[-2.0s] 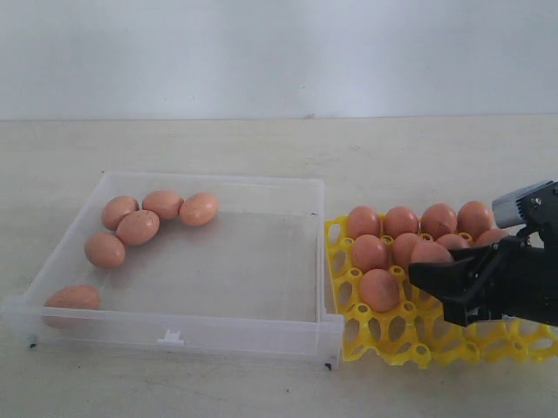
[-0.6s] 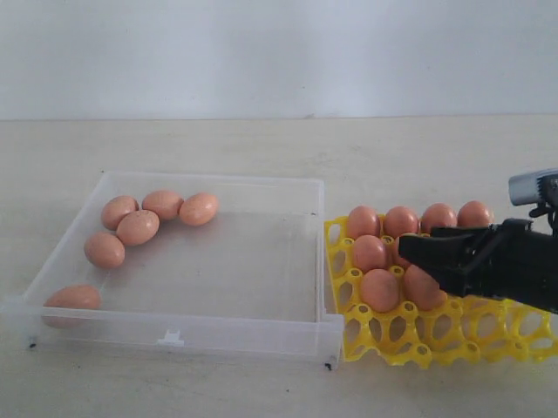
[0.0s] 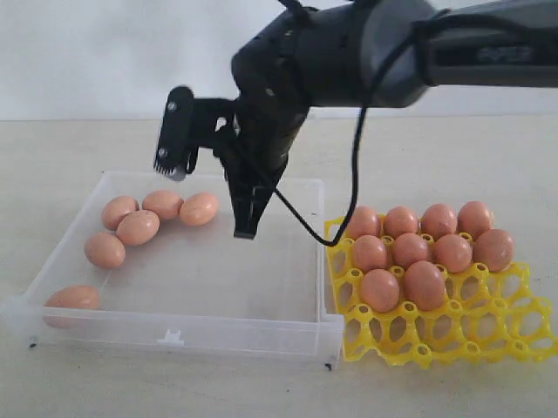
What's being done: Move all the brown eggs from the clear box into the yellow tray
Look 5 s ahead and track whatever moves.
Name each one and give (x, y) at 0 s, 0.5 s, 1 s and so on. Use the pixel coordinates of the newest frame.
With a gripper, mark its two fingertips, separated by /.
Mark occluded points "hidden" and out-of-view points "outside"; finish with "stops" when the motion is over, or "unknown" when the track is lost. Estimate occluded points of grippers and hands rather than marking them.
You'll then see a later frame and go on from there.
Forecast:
brown egg: (199, 209) hidden hidden hidden hidden (221, 164) hidden hidden hidden (493, 0) (479, 259)
robot's right gripper: (245, 172)/(245, 172) (192, 233)/(192, 181) (186, 237)/(195, 203) (169, 227)/(189, 196) (103, 188)/(128, 186) (254, 124)/(281, 111) (469, 43)/(504, 49) outside outside outside (462, 224)/(485, 220)

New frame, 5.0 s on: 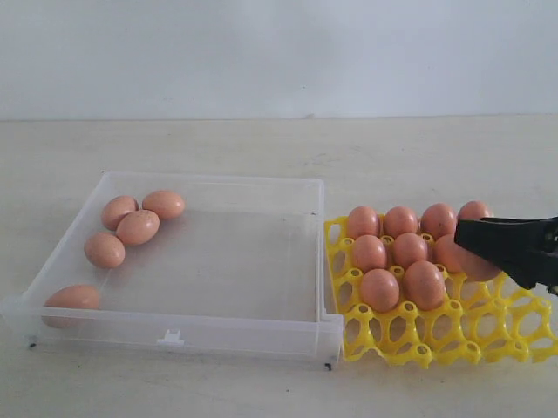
brown egg: (479, 259) (487, 266) (479, 268) (472, 270) (470, 282) (470, 285) (470, 285) (470, 285) hidden hidden hidden
brown egg: (138, 227) (138, 227) (138, 227) (138, 227) (138, 227) (138, 227) (138, 227) (138, 227) (138, 227) (194, 230) (249, 229)
robot's right gripper: (462, 224)/(485, 220) (471, 234)/(502, 234) (459, 251)/(489, 250) (452, 249)/(481, 246) (449, 239)/(483, 235) (388, 153)/(388, 153) (207, 109)/(207, 109) (106, 192)/(106, 192) (83, 236)/(117, 202) (92, 252)/(125, 220) (95, 253)/(121, 228)

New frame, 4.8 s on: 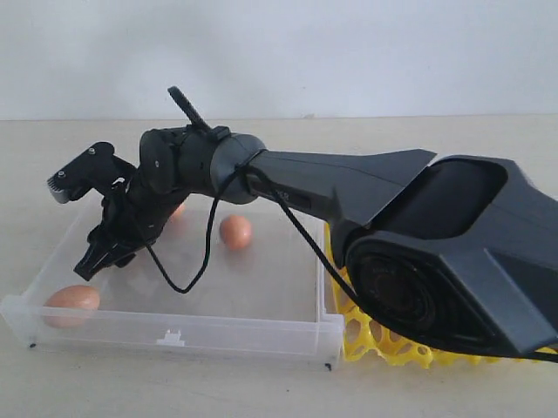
brown egg: hidden (186, 142) (444, 160) (510, 201) (510, 248) (515, 268) (517, 268) (511, 284) stops
brown egg: (235, 232) (270, 226) (288, 214) (292, 211) stops
robot's right gripper: (102, 260)/(127, 235) (71, 196)/(109, 183) (479, 126)/(508, 138) (525, 253)/outside (508, 270)/(543, 276) (493, 267)/(526, 269) (501, 256)/(539, 261) (501, 233)/(539, 238) outside outside (532, 290)/(532, 290)

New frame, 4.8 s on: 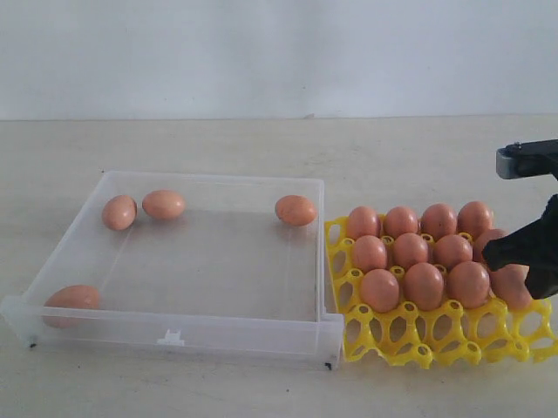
brown egg: (163, 205) (163, 205) (163, 205) (163, 205) (163, 205) (158, 206) (156, 207) (155, 200) (174, 156) (259, 144) (372, 236)
robot's right gripper: (538, 288)/(538, 288) (526, 295)/(527, 295) (499, 225)/(499, 225) (203, 182)/(203, 182) (129, 220)/(152, 186) (154, 225)/(172, 189) (154, 229)/(169, 193) (143, 232)/(162, 202) (119, 163)/(155, 147) (203, 127)/(239, 130) (384, 270)/(410, 258)

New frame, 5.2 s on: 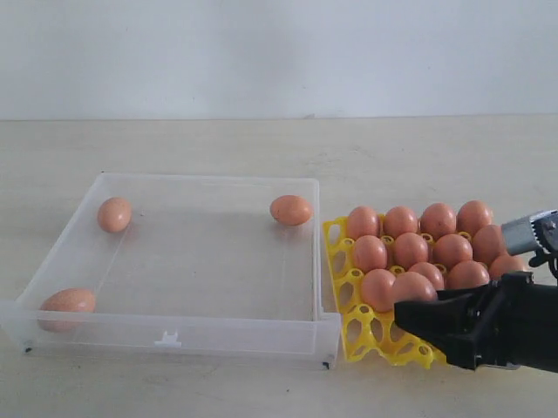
brown egg: (291, 210) (291, 210) (291, 210) (291, 210) (291, 210) (291, 210) (291, 210) (291, 210) (291, 210) (290, 208) (264, 198)
brown egg: (413, 295) (381, 319) (382, 319) (381, 325) (385, 329) stops
brown egg: (67, 310) (67, 310) (67, 310) (67, 310) (67, 310) (67, 310) (67, 310) (67, 310) (67, 309) (65, 303) (48, 289)
clear plastic box: (180, 269) (180, 269) (180, 269) (180, 269) (180, 269) (180, 269) (180, 269) (180, 269) (179, 268) (177, 265) (159, 253)
robot's right gripper: (397, 311)/(425, 298) (368, 341)/(395, 325) (368, 337)/(396, 317) (368, 331)/(399, 310) (373, 260)/(407, 238) (281, 96)/(281, 96) (178, 198)/(178, 198) (101, 278)/(89, 233) (89, 302)/(79, 255) (81, 313)/(71, 266) (71, 288)/(69, 269)

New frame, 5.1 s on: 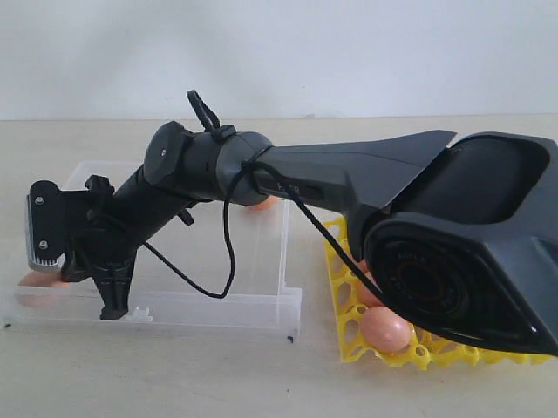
brown egg: (258, 195) (263, 200) (262, 198) (263, 197) (265, 196) (259, 196) (251, 196) (246, 193) (201, 193) (167, 191) (160, 188)
clear plastic box: (154, 250) (154, 250) (154, 250) (154, 250) (154, 250) (154, 250) (154, 249) (154, 247) (154, 242) stops
robot's right gripper: (71, 277)/(71, 274) (59, 226)/(59, 226) (96, 204)/(122, 172) (256, 198)/(282, 171) (243, 206)/(266, 179) (243, 212)/(264, 184) (243, 215)/(267, 183) (240, 208)/(260, 185) (220, 194)/(221, 193) (132, 182)/(177, 166) (123, 183)/(151, 169)

